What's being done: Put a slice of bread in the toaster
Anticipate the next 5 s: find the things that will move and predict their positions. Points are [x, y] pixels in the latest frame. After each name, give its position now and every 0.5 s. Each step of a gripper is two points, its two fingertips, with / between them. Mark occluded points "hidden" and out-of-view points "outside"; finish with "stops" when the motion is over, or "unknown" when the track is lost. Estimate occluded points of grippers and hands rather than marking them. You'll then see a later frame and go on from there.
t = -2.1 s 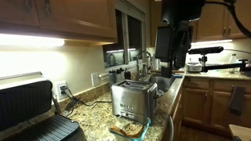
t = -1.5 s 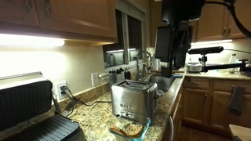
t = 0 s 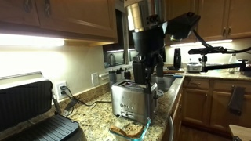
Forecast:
gripper: [159, 77]/[148, 92] [152, 81]/[141, 97] [141, 87]/[129, 102] [128, 93]/[115, 108] [127, 98]/[114, 113] [128, 101]/[115, 117] [128, 106]/[115, 123] [127, 109]/[115, 126] [125, 111]/[113, 129] [121, 114]/[109, 131] [123, 115]/[110, 132]

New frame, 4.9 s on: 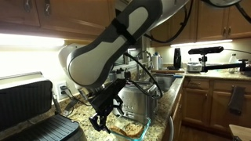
slice of bread: [119, 131] [119, 131] [119, 131] [119, 131] [120, 131] [121, 130] [120, 127] [116, 120] [115, 105] [117, 86] [123, 70]
gripper: [122, 115]/[109, 132] [123, 115]/[111, 132] [123, 116]/[111, 132] [125, 117]/[112, 133] [125, 120]/[115, 133] [122, 124]/[118, 129] [119, 124]/[117, 127] [113, 112]/[111, 114] [114, 99]/[111, 101] [116, 76]/[113, 77] [123, 62]/[121, 63]

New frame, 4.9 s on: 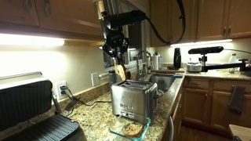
slice of bread: [120, 71] [129, 68] [131, 66] [133, 64] [135, 66] [137, 67] [139, 67] [139, 68] [137, 70] [135, 73] [133, 74]
gripper: [121, 63]/[119, 64] [129, 61]/[126, 62] [133, 59]/[131, 60] [134, 56]/[132, 57] [135, 59]/[133, 60] [138, 60]/[136, 60] [139, 60]/[138, 61] [139, 60]/[138, 61] [138, 64]/[136, 65] [135, 67]/[134, 68] [134, 69]/[132, 70]

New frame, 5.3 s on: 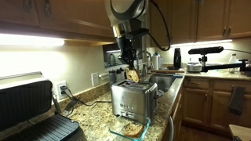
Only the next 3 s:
gripper: [133, 69]/[131, 70] [132, 69]/[130, 70] [133, 70]/[131, 71] [133, 72]/[131, 73] [133, 71]/[131, 73] [134, 68]/[127, 73] [132, 64]/[124, 70]

